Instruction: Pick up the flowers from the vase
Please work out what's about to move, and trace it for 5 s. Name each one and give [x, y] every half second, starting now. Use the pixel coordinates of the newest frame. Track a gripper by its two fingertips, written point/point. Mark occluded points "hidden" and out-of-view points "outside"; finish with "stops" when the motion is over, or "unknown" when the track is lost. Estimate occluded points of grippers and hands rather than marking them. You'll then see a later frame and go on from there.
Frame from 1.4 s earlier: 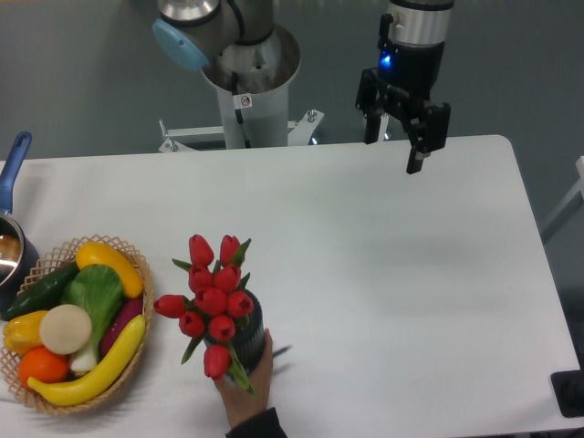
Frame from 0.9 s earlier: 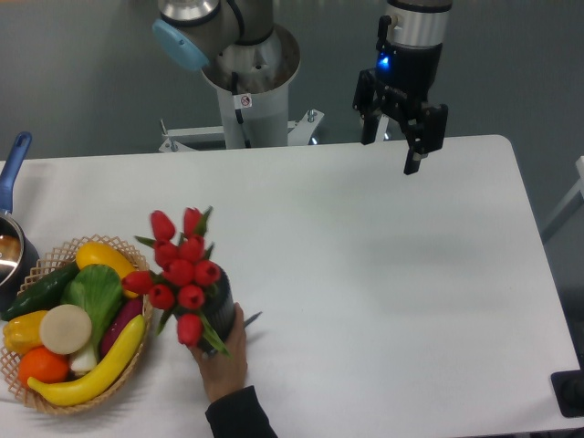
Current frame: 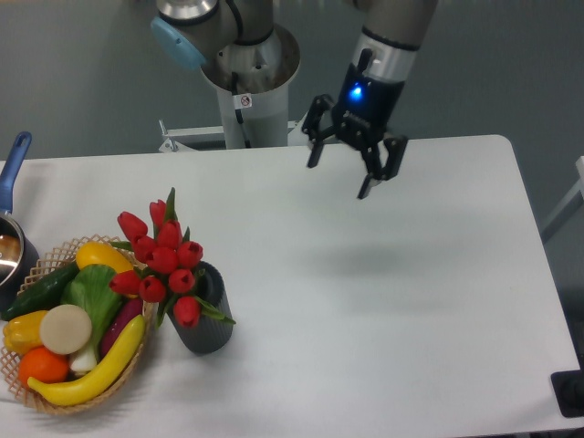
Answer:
red tulip bouquet: [167, 265] [167, 265] [167, 265] [167, 265] [167, 265] [167, 265] [163, 266] [158, 266] [153, 267] [161, 258] [175, 232]
gripper: [362, 194]/[315, 166] [321, 217]/[278, 185] [261, 249]/[225, 210] [224, 272]/[190, 230] [211, 285]/[178, 241] [200, 299]/[167, 254] [193, 298]/[160, 253] [186, 297]/[156, 254] [172, 292]/[157, 269] [174, 290]/[160, 270] [188, 266]/[169, 244]

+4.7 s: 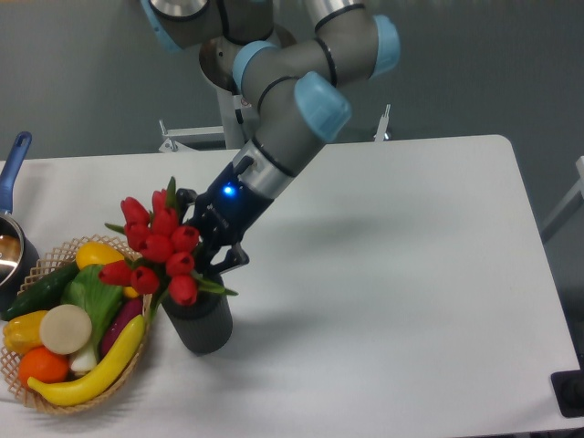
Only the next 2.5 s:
red tulip bouquet: [164, 253] [181, 222] [193, 198] [238, 176] [318, 172] [379, 182]
gripper: [180, 284]/[165, 263] [188, 259]/[167, 237] [183, 239]/[159, 215] [228, 217]/[200, 191] [307, 221]/[276, 198] [378, 231]/[346, 212]

